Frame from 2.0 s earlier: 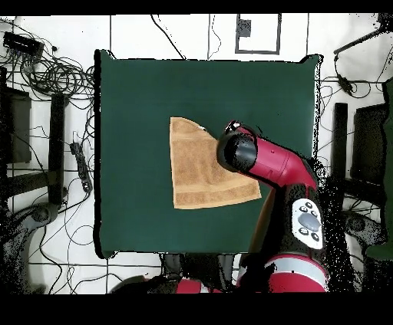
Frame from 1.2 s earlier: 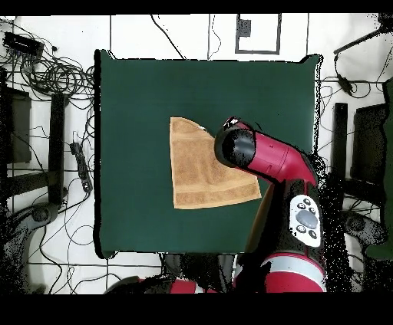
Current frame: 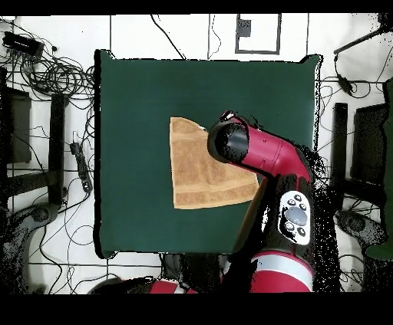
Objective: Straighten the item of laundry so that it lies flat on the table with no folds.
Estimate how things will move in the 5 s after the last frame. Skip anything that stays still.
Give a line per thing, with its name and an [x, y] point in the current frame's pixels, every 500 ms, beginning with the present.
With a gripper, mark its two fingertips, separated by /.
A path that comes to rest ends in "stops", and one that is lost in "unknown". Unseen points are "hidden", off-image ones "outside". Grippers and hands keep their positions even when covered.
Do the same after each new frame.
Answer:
gripper: [239, 118]/[250, 125] [235, 113]/[247, 120] [230, 120]/[241, 127] [225, 132]/[236, 138] [224, 133]/[234, 139] [222, 129]/[232, 135] [221, 126]/[232, 132] [221, 125]/[232, 131] [221, 125]/[231, 131] [220, 127]/[230, 133] [219, 128]/[229, 134]

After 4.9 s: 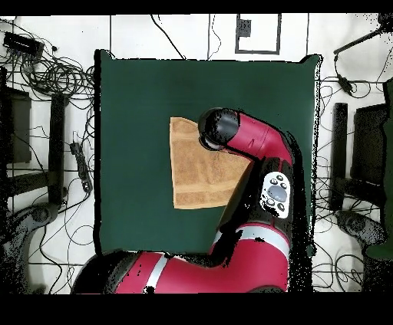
gripper: [219, 128]/[229, 135] [218, 126]/[228, 133] [216, 127]/[226, 134] [216, 129]/[226, 136] [215, 130]/[225, 137] [215, 128]/[225, 135] [215, 131]/[225, 138] [213, 136]/[222, 142] stops

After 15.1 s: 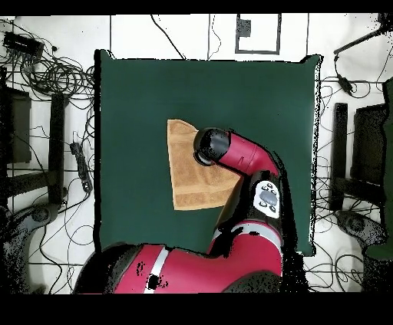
gripper: [211, 144]/[220, 150] [208, 144]/[218, 150] [205, 144]/[215, 150] [206, 144]/[216, 150] [206, 143]/[216, 150] [206, 144]/[216, 150] [208, 146]/[213, 149] stops

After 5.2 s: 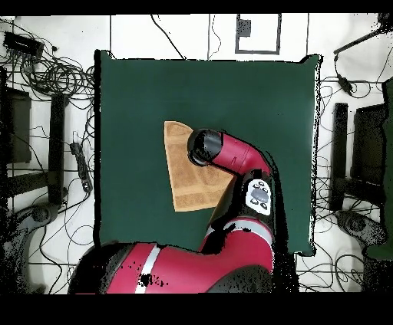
orange towel: [204, 169] [205, 169] [206, 169] [208, 169] [209, 169] [209, 169] [209, 169] [210, 169] [210, 168] [212, 166] [215, 163]
gripper: [211, 147]/[211, 147] [211, 147]/[211, 147] [212, 147]/[212, 147] [216, 147]/[216, 147] [219, 147]/[219, 147] [219, 147]/[219, 147] [219, 147]/[219, 147] [219, 147]/[219, 147] [221, 147]/[221, 147] [226, 144]/[226, 144] [229, 137]/[229, 137]

